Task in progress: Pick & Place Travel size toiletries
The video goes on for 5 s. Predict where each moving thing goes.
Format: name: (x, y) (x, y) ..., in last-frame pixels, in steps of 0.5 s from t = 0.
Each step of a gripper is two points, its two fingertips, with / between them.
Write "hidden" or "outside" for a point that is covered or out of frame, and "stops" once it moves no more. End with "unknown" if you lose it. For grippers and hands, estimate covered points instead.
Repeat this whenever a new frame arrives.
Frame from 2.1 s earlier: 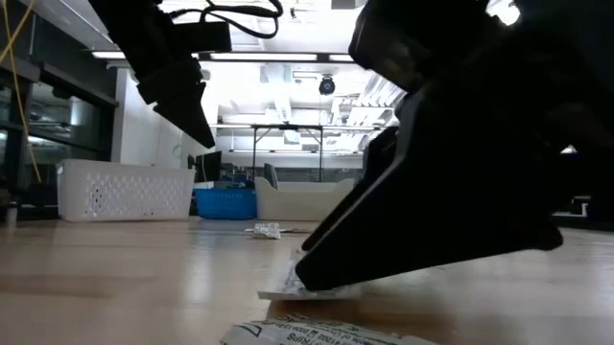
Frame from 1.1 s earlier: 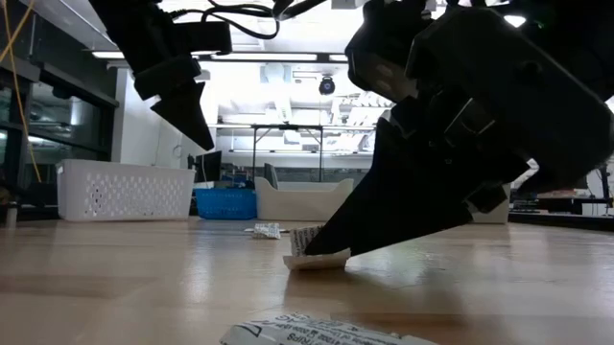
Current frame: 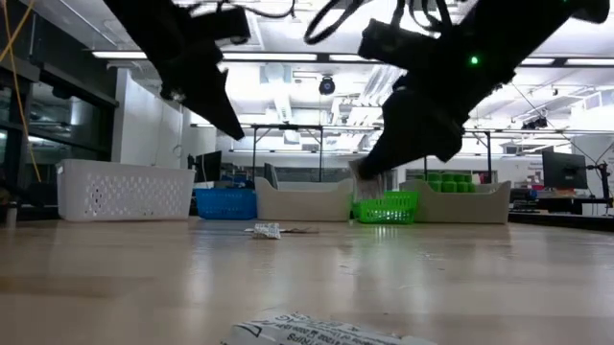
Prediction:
white printed sachet: (366, 181) (342, 175) (299, 133) (286, 108) (280, 116) (275, 123) (237, 133) (168, 143) hidden hidden hidden
robot's left gripper: (237, 136)/(241, 139) (274, 159)/(273, 154) (287, 140)/(286, 132) (292, 129)/(291, 117) (293, 121)/(293, 120) (290, 127)/(290, 127) (245, 134)/(245, 134) (153, 153)/(153, 153) (138, 160)/(143, 163) (150, 153)/(157, 157) (155, 138)/(163, 141)
robot's right gripper: (364, 171)/(364, 171) (342, 168)/(342, 168) (302, 128)/(302, 128) (290, 102)/(290, 102) (290, 102)/(290, 102) (286, 86)/(292, 86) (313, 49)/(337, 61) (317, 55)/(340, 66) (319, 57)/(341, 67) (324, 69)/(343, 80) (306, 126)/(322, 134)

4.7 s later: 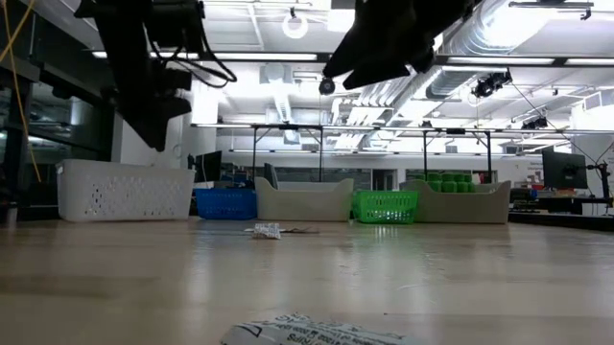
white printed sachet: (281, 230) (281, 230) (281, 230) (283, 229) (291, 229) (310, 230) (334, 230) (347, 230) stops
robot's right gripper: (327, 75)/(346, 85) (294, 158)/(320, 168) (274, 164)/(306, 189) (269, 194)/(303, 218) (287, 210)/(323, 230) (298, 219)/(334, 236) (328, 211)/(363, 225) (336, 217)/(372, 229) (336, 172)/(371, 187) (336, 164)/(374, 177) (335, 197)/(374, 207)

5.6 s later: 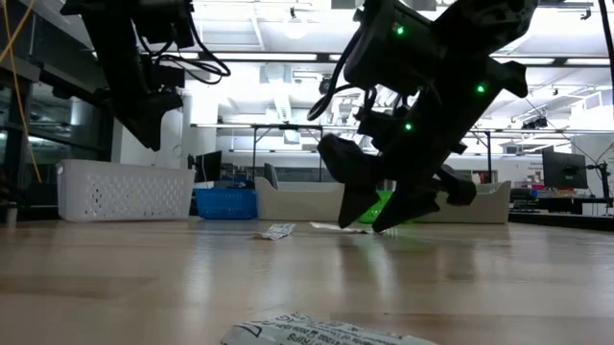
white printed sachet: (348, 229) (345, 229) (342, 230) (332, 214) (311, 174) (290, 134) (278, 111) (270, 100) (269, 98) (258, 108) (219, 119)
robot's left gripper: (149, 146)/(156, 149) (149, 146)/(156, 149) (149, 146)/(156, 149) (150, 148)/(156, 151) (191, 141)/(196, 140) (244, 119)/(243, 112) (260, 116)/(260, 105) (262, 116)/(264, 101) (263, 110)/(264, 106) (262, 109)/(262, 109) (218, 127)/(218, 127)
robot's right gripper: (345, 229)/(378, 233) (365, 243)/(380, 243) (367, 248)/(377, 248) (372, 236)/(372, 236) (349, 180)/(350, 180) (303, 115)/(303, 115) (298, 108)/(298, 107) (286, 90)/(286, 90) (286, 90)/(286, 90) (283, 89)/(285, 89) (300, 69)/(320, 74)

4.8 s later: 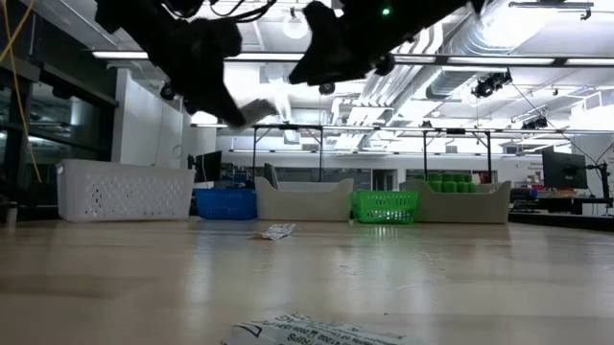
white printed sachet: (249, 115) (173, 125) hidden hidden hidden hidden hidden hidden hidden hidden hidden
white printed sachet: (275, 232) (275, 232) (275, 232) (275, 232) (275, 232) (275, 232) (273, 232) (280, 230) (279, 214) (266, 148) (253, 116)
robot's left gripper: (244, 125)/(244, 125) (165, 131)/(165, 131) (129, 149)/(130, 150) (127, 148)/(133, 153) (142, 135)/(148, 138) (147, 127)/(152, 130) (146, 127)/(152, 130) (146, 127)/(152, 130) (155, 134)/(161, 136) (221, 132)/(221, 127) (241, 120)/(240, 103)
robot's right gripper: (289, 79)/(303, 81) (303, 67)/(323, 73) (304, 69)/(324, 76) (306, 85)/(320, 96) (282, 177)/(301, 181) (275, 200)/(291, 203) (273, 234)/(290, 228) (281, 234)/(288, 233) (281, 217)/(281, 217) (273, 143)/(273, 143) (260, 100)/(261, 100)

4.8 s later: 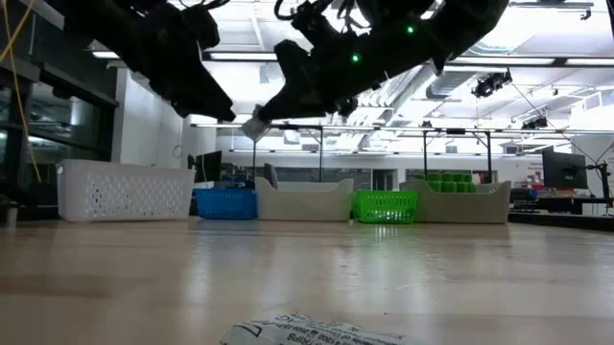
white printed sachet: (256, 125) (248, 103) (248, 101) (209, 114) (171, 128) (141, 139) hidden hidden hidden hidden hidden
robot's left gripper: (234, 119)/(231, 108) (253, 114)/(254, 94) (253, 108)/(254, 101) (248, 114)/(248, 114) (171, 123)/(171, 123) (127, 153)/(128, 153) (124, 150)/(134, 156) (141, 122)/(148, 124) (146, 108)/(150, 107) (146, 108)/(151, 107) (142, 112)/(145, 110)
robot's right gripper: (263, 117)/(263, 117) (257, 90)/(257, 90) (256, 87)/(256, 87) (252, 81)/(260, 84) (302, 61)/(325, 83) (333, 26)/(351, 59) outside/(389, 47) outside/(452, 6) outside/(417, 65) outside/(386, 50) outside

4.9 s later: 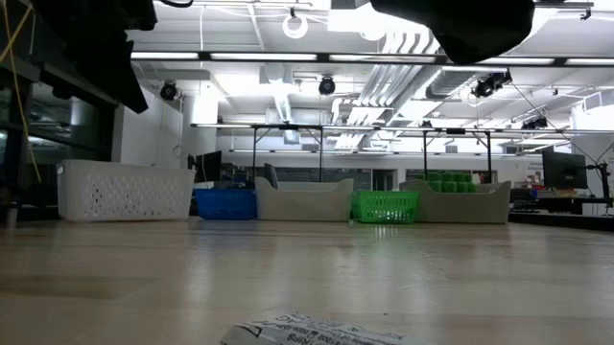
white printed sachet: (324, 336) (324, 336) (321, 336) (291, 337) (331, 322) (342, 275) (291, 256) (307, 252) (413, 245) (488, 245) (510, 249)
robot's left gripper: (144, 110)/(147, 109) (139, 114)/(141, 111) (138, 114)/(141, 110) (138, 114)/(140, 110) (133, 116)/(134, 112) (130, 117)/(129, 113) stops
robot's right gripper: outside outside/(389, 140) outside/(422, 261) outside/(361, 213) outside/(363, 264) (394, 339)/(353, 271) (346, 310)/(310, 247) (341, 271)/(300, 216) (445, 262)/(391, 223) (526, 252)/(456, 224) (524, 259)/(465, 246)

